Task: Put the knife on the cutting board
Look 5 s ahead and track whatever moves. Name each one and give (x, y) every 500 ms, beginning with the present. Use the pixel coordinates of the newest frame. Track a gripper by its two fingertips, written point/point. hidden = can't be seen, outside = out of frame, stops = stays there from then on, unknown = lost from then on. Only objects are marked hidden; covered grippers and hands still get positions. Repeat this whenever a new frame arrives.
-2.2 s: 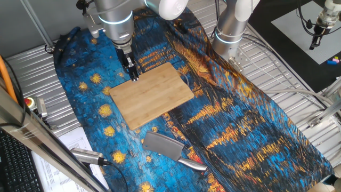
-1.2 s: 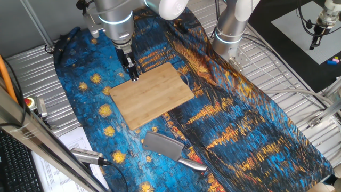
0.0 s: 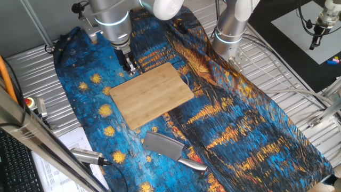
gripper: (132, 75)/(129, 72) (130, 76)/(130, 76) (133, 83)/(133, 83) (138, 91)/(138, 91) (138, 92)/(138, 92) (139, 91)/(139, 91) (139, 93)/(139, 93) (148, 108)/(148, 108) (152, 112)/(152, 112) (153, 112)/(153, 112) (156, 117)/(156, 117)

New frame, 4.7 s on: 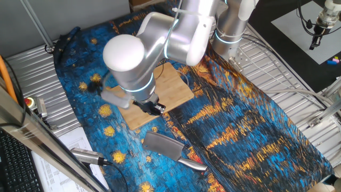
gripper: (153, 113)/(153, 113) (157, 118)/(157, 118) (160, 127)/(160, 127) (161, 129)/(161, 129) (167, 136)/(165, 138) (173, 143)/(172, 143) (172, 142)/(172, 142) (176, 146)/(175, 147) (181, 152)/(178, 155) (183, 152)/(179, 159) (186, 153)/(180, 161)

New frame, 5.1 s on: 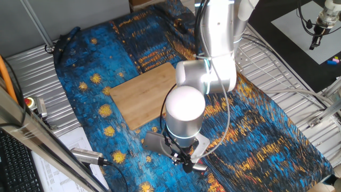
gripper: (185, 153)/(180, 160) (185, 153)/(180, 161) (184, 154)/(179, 162) (182, 156)/(178, 165) (183, 156)/(179, 165) (184, 158)/(180, 166) (183, 160)/(181, 164) (184, 159)/(180, 166) stops

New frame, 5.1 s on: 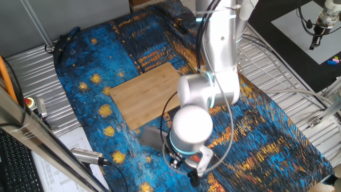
steel cleaver knife: (167, 146) (164, 139) (160, 132) (159, 126) (159, 124) (157, 120) (154, 116) (153, 112) (153, 111) (151, 107) (147, 101)
gripper: (181, 156)/(178, 160) (177, 148)/(174, 153) (173, 140)/(171, 144) (171, 134)/(169, 138) (171, 133)/(168, 137) (171, 132)/(168, 137) (168, 126)/(165, 130) (164, 121)/(161, 125) (164, 121)/(161, 125) (163, 116)/(160, 120) (158, 108)/(155, 112)

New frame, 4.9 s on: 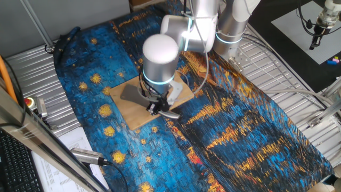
steel cleaver knife: (148, 101) (146, 100) (144, 99) (143, 99) (143, 98) (144, 97) (145, 96) (146, 94) (146, 93) (143, 94) (143, 94)
gripper: (159, 109)/(156, 113) (153, 107)/(151, 111) (153, 105)/(151, 109) (155, 104)/(153, 108) (155, 102)/(154, 106) (156, 101)/(155, 105) (156, 100)/(155, 105) (158, 99)/(157, 103) (158, 96)/(157, 100) (155, 98)/(155, 102) (155, 98)/(154, 102)

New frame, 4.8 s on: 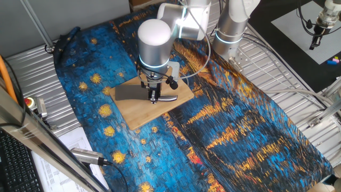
gripper: (155, 97)/(155, 101) (155, 97)/(154, 102) (155, 96)/(154, 103) (153, 95)/(151, 103) (152, 96)/(149, 101) (150, 98)/(150, 98) (149, 98)/(149, 98) (149, 98)/(149, 98) (148, 98)/(148, 98) (145, 94)/(145, 94) (138, 87)/(138, 87)

